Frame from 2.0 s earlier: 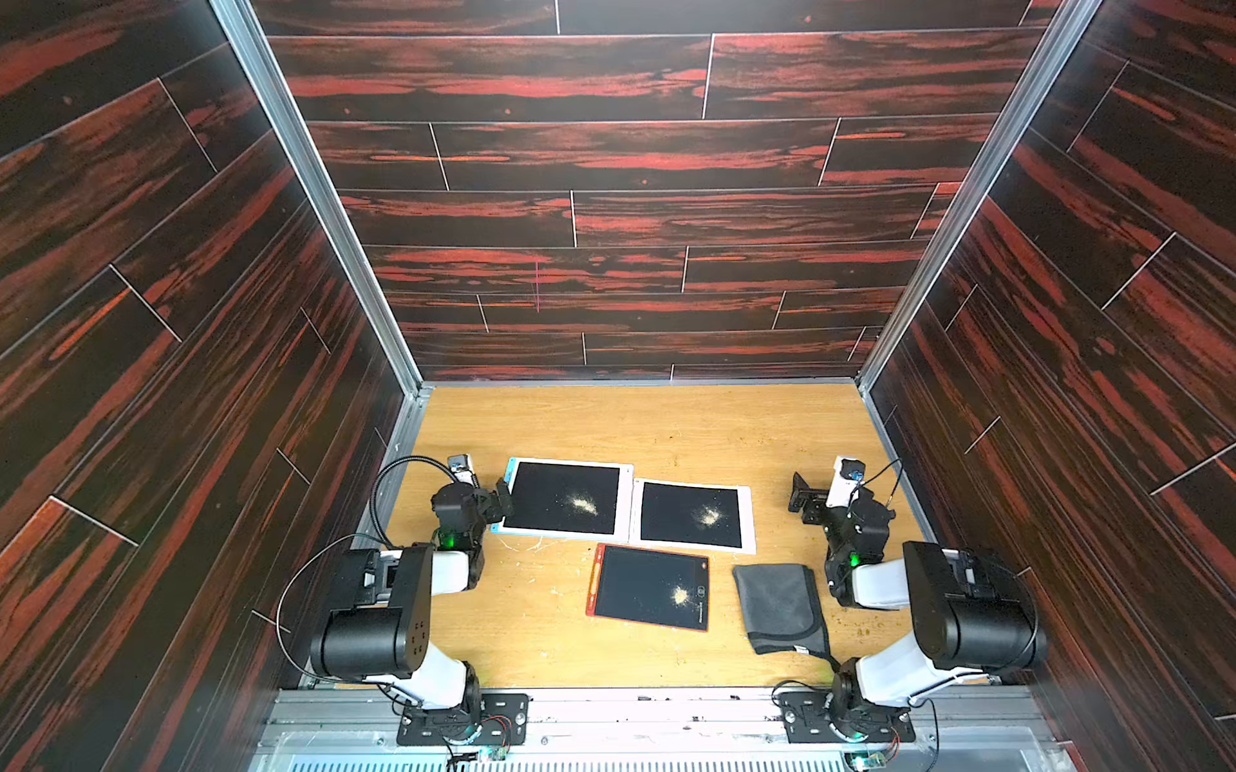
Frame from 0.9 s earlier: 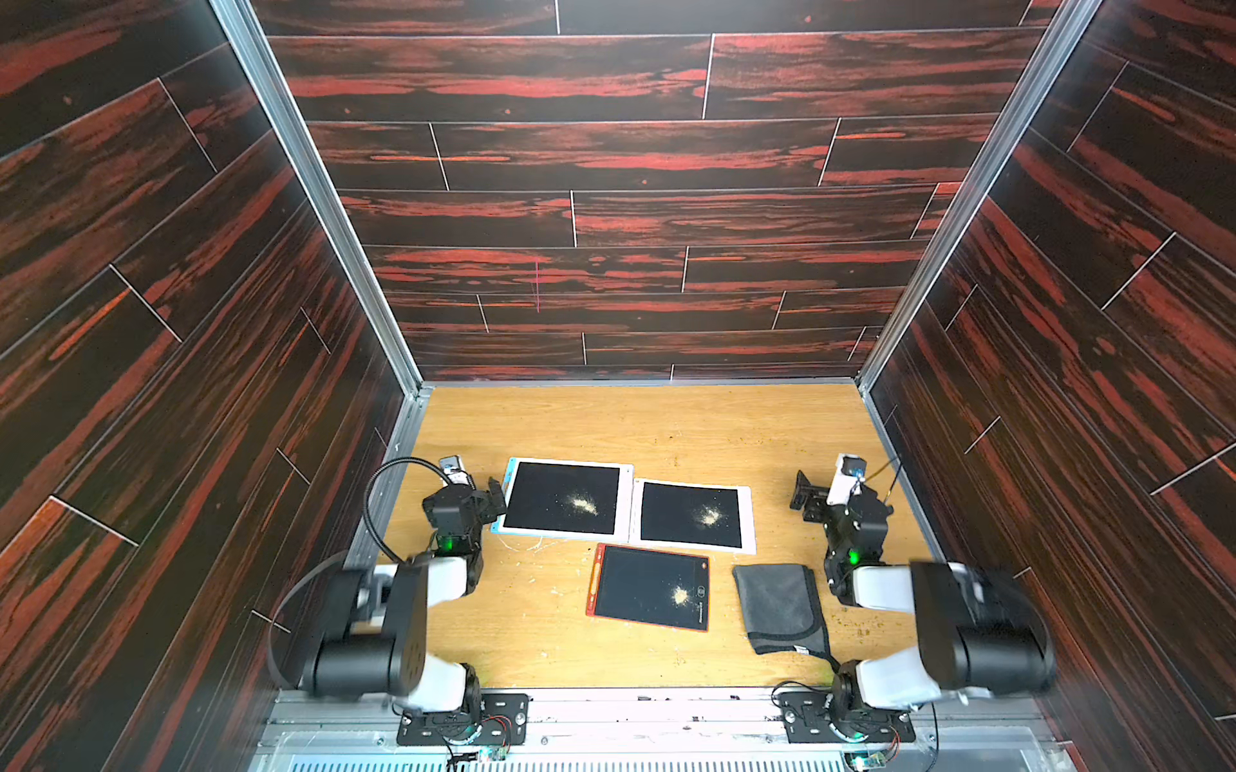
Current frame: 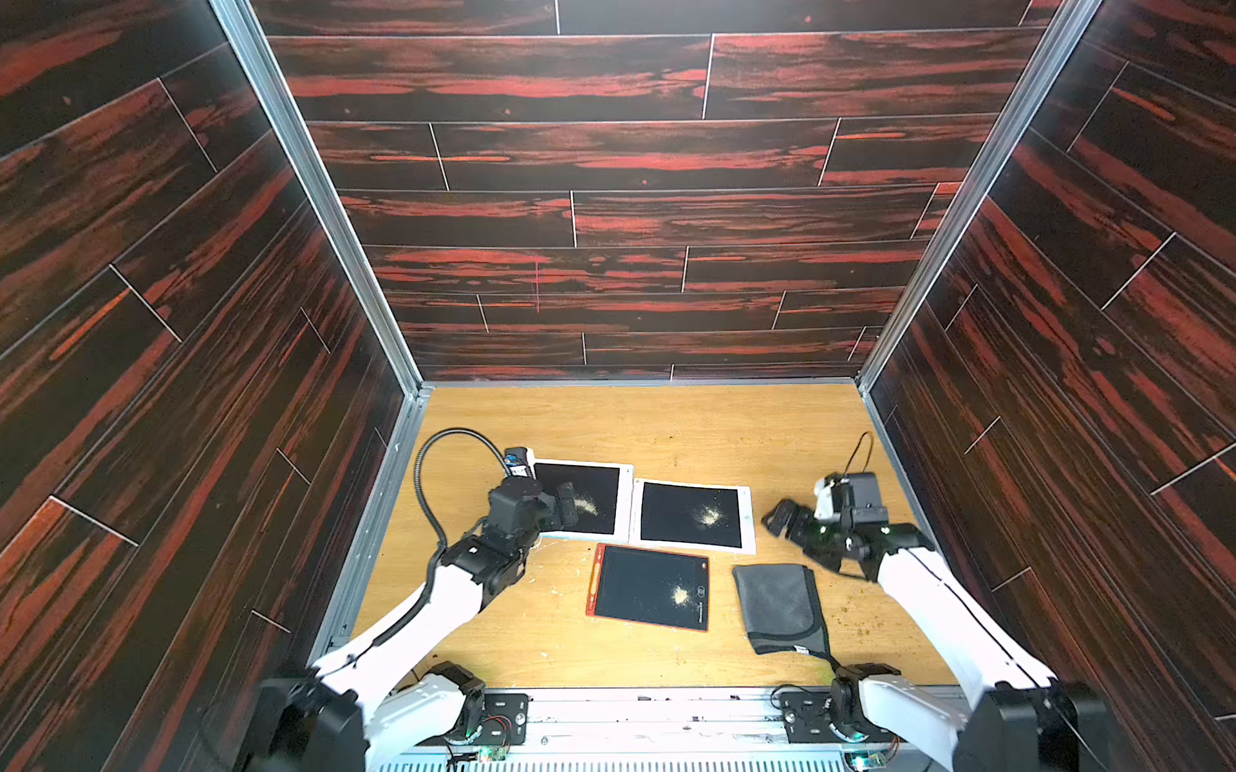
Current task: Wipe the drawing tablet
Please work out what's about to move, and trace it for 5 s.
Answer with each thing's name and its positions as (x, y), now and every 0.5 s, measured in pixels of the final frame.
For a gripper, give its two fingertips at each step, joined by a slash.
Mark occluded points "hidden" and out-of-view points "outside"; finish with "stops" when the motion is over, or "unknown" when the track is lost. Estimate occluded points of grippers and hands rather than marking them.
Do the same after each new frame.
dark grey cloth: (780, 608) (780, 608) (778, 608) (772, 606) (751, 587) (728, 552) (744, 543) (760, 534) (772, 539) (784, 546) (796, 548)
red drawing tablet: (649, 587) (649, 587) (649, 587) (649, 587) (649, 587) (649, 587) (662, 588) (675, 590) stops
white drawing tablet: (691, 515) (691, 515) (691, 515) (691, 515) (691, 515) (688, 490) stops
robot's left gripper: (523, 491)/(571, 487) (530, 503)/(576, 500) (550, 505)/(593, 502) (554, 506)/(597, 504) (568, 526)/(606, 521) (560, 554)/(598, 543) (586, 574)/(626, 568) (623, 563)/(661, 553) (638, 588)/(679, 606) (664, 626)/(703, 646) (689, 640)/(729, 660)
robot's right gripper: (763, 520)/(802, 544) (758, 563)/(802, 588) (749, 587)/(797, 605) (754, 585)/(779, 594) (739, 568)/(742, 569) (717, 532)/(720, 533) (744, 518)/(748, 518) (758, 518)/(762, 519) (766, 526)/(769, 527) (782, 532)/(786, 533) (793, 534)/(796, 535)

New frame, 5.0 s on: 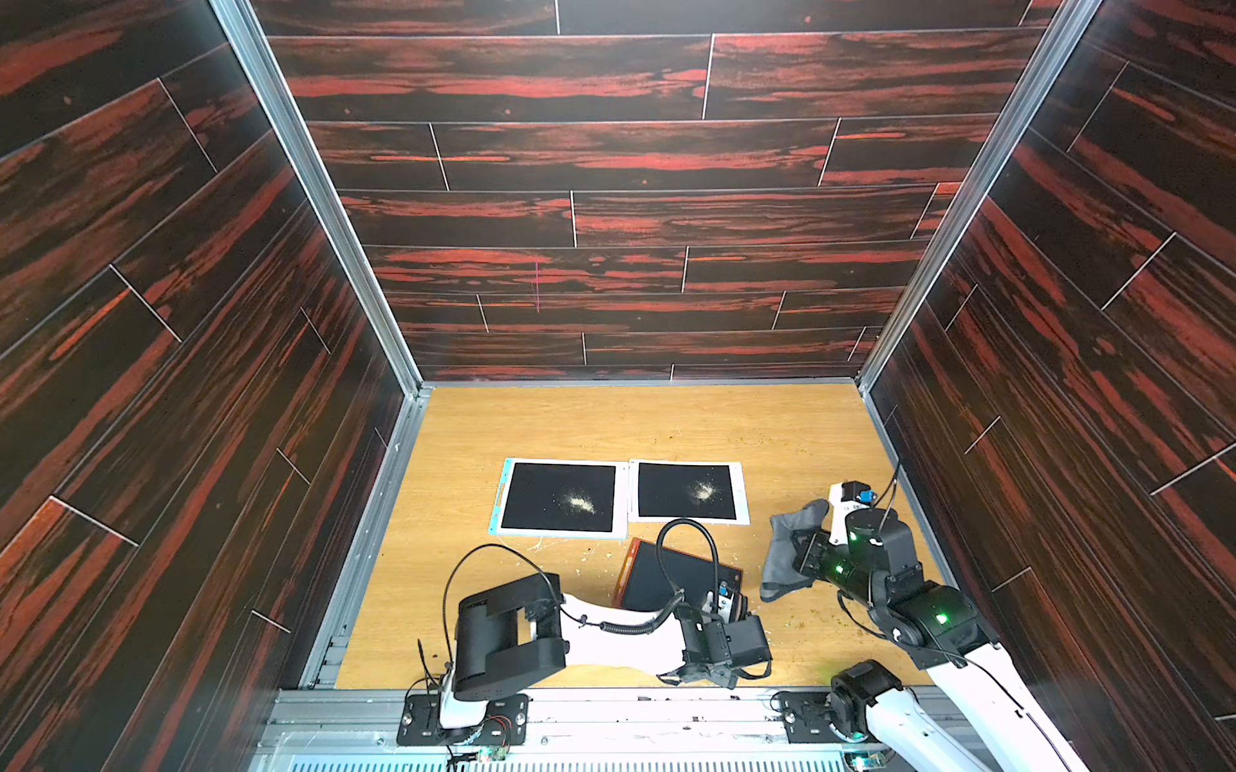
dark grey cloth: (796, 548) (813, 535) (817, 533) (749, 534) (682, 534) (659, 546) (662, 565) (664, 567) (676, 563) (699, 566) (718, 569)
robot's left gripper: (689, 640)/(729, 660) (703, 621)/(743, 636) (708, 603)/(747, 618) (651, 564)/(690, 574) (597, 566)/(629, 567) stops
robot's right gripper: (793, 534)/(796, 535) (813, 520)/(817, 521) (817, 519)/(820, 520) (768, 521)/(771, 522) (671, 524)/(672, 524) (652, 536)/(654, 537) (662, 557)/(664, 558) (658, 551)/(660, 551) (675, 552)/(677, 552) (700, 558)/(703, 559) (723, 562)/(726, 563)

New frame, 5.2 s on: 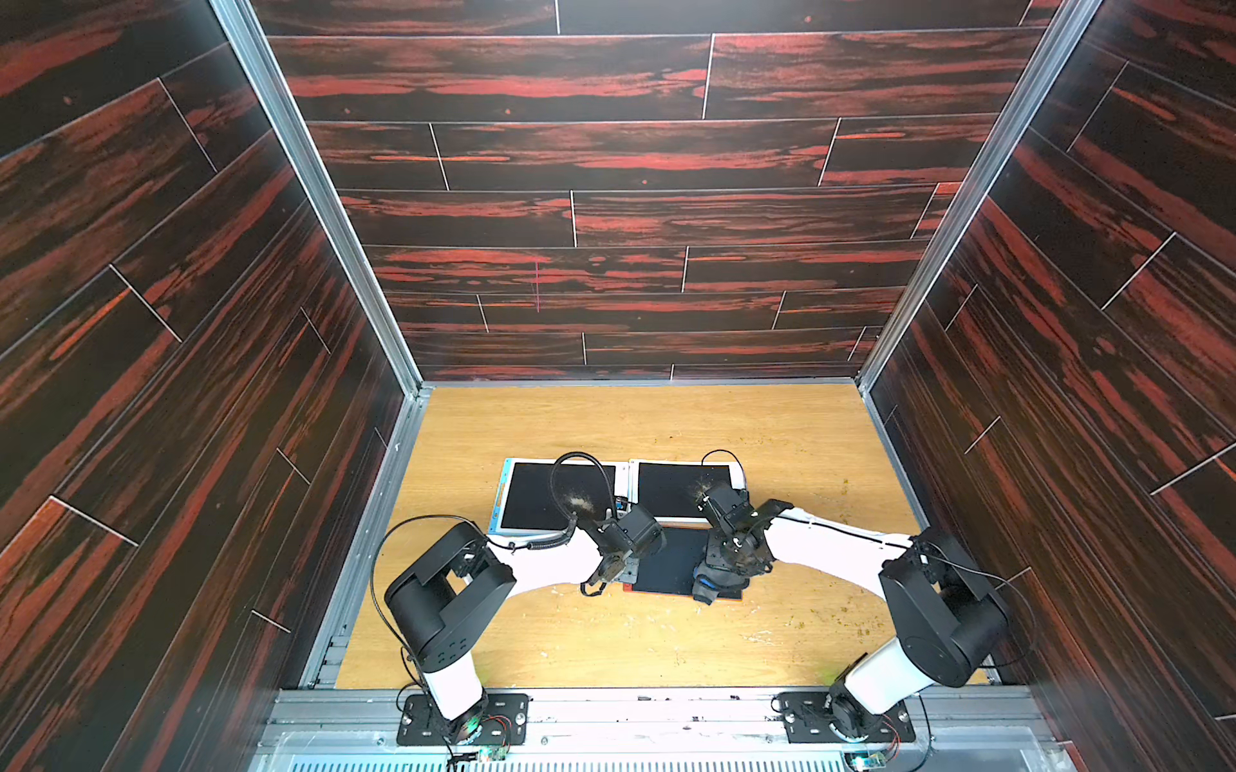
dark grey cloth: (724, 569) (768, 578) (786, 572) (768, 567) (769, 582) (771, 598) (793, 583) (828, 547) (803, 554) (795, 563) (816, 559)
robot's right gripper: (728, 562)/(732, 563) (777, 574)/(780, 575) (813, 559)/(816, 559) (771, 555)/(775, 555) (725, 555)/(728, 555) (756, 579)/(759, 578) (802, 559)/(806, 560) (831, 517)/(858, 529) (752, 526)/(797, 543) (716, 551)/(749, 565) (790, 502)/(834, 527)

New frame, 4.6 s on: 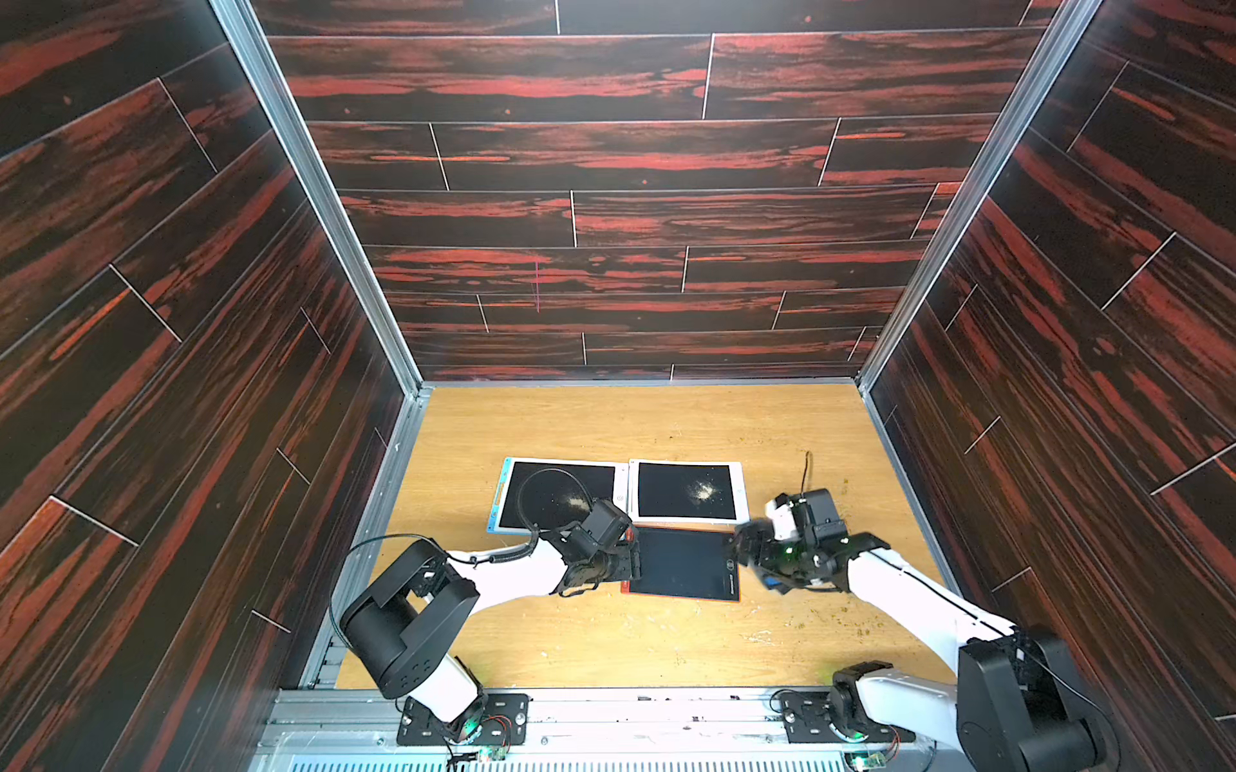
dark grey cloth: (794, 564) (821, 558) (833, 559) (825, 567) stops
robot's left gripper: (610, 565)/(642, 561) (609, 565)/(641, 562) (607, 566)/(640, 563) (609, 564)/(642, 561) (623, 553)/(651, 543) (628, 551)/(654, 542) (625, 551)/(650, 541) (618, 545)/(644, 534) (617, 544)/(642, 533) (616, 543)/(641, 532) (624, 550)/(650, 540)
robot's right gripper: (726, 551)/(764, 567) (800, 492)/(846, 518) (823, 483)/(857, 500) (748, 531)/(776, 547) (731, 556)/(753, 574) (725, 569)/(746, 587) (719, 573)/(738, 593) (711, 570)/(727, 592) (713, 561)/(726, 584) (715, 547)/(722, 565) (711, 542)/(714, 560)

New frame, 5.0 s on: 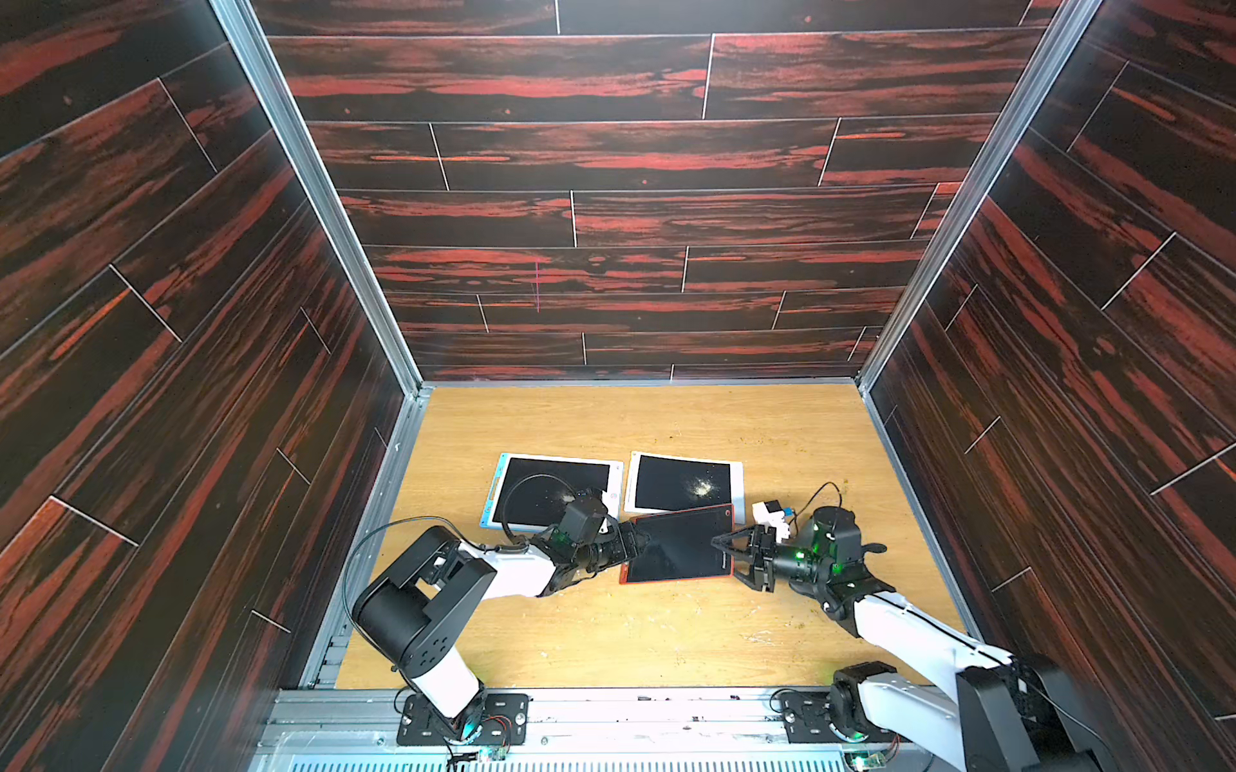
dark grey cloth: (825, 567) (825, 567) (825, 567) (825, 567) (825, 567) (825, 567) (825, 567) (825, 567) (825, 567) (819, 550) (772, 553)
red drawing tablet: (676, 544) (679, 544) (681, 543) (682, 540) (683, 547) (685, 562) (681, 542) (687, 537) (697, 567) (689, 573) (692, 587)
robot's left gripper: (624, 550)/(650, 540) (625, 552)/(651, 542) (625, 553)/(650, 543) (669, 559)/(696, 581) (667, 567)/(685, 590) (668, 581)/(669, 583) (685, 571)/(687, 573) (675, 545)/(676, 546) (673, 562)/(674, 562) (665, 568)/(666, 568) (666, 583)/(668, 582)
robot's right gripper: (711, 542)/(714, 560) (715, 548)/(718, 554) (722, 558)/(723, 560) (722, 543)/(723, 544) (723, 555)/(723, 555) (716, 561)/(716, 563) (729, 519)/(747, 535) (818, 529)/(860, 566) (809, 559)/(848, 592) (817, 555)/(819, 556) (759, 541)/(761, 541)

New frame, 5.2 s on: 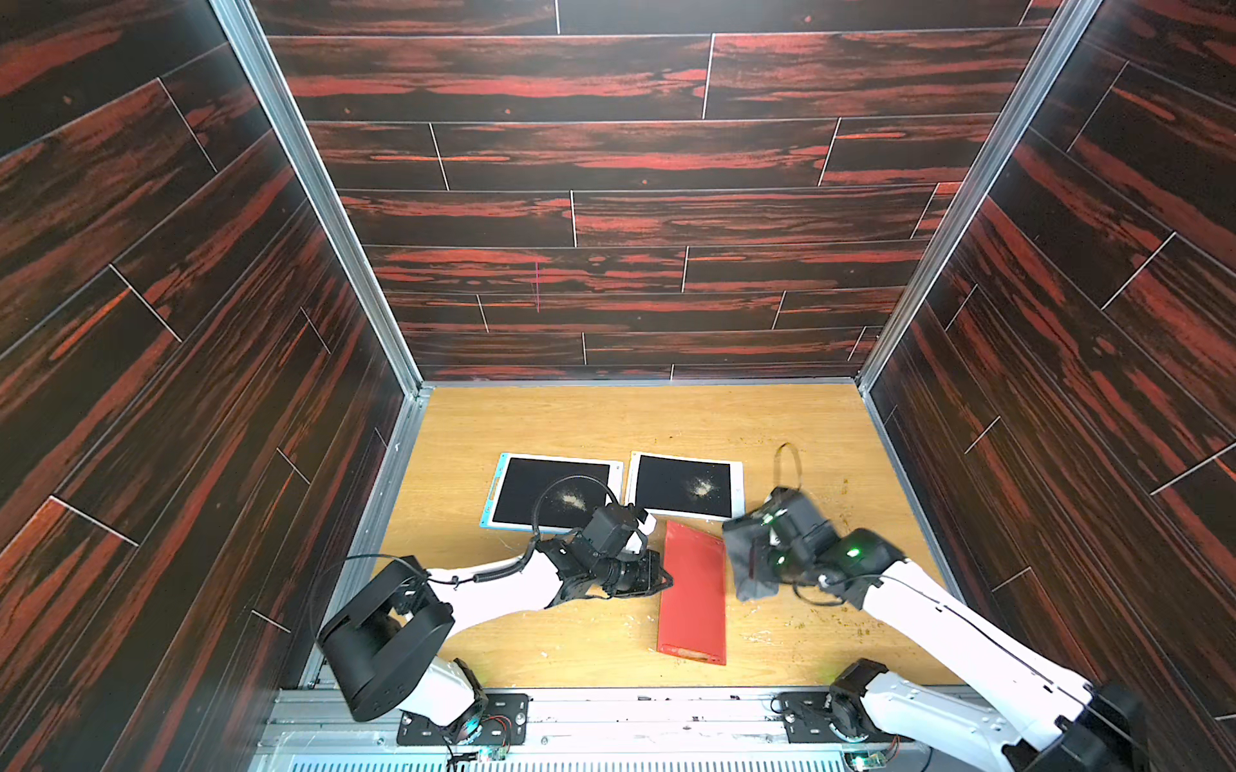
dark grey cloth: (753, 554) (711, 557) (683, 559) (697, 559) (715, 571) (726, 578) (695, 617) (684, 633) (689, 604) (687, 567) (709, 563)
robot's right gripper: (755, 560)/(758, 561) (734, 580)/(737, 580) (656, 558)/(659, 558) (711, 558)/(713, 558) (669, 559)/(672, 559) (687, 554)/(690, 554) (697, 615)/(699, 614) (659, 657)/(662, 657) (699, 621)/(701, 621) (671, 565)/(674, 565) (701, 562)/(704, 562)

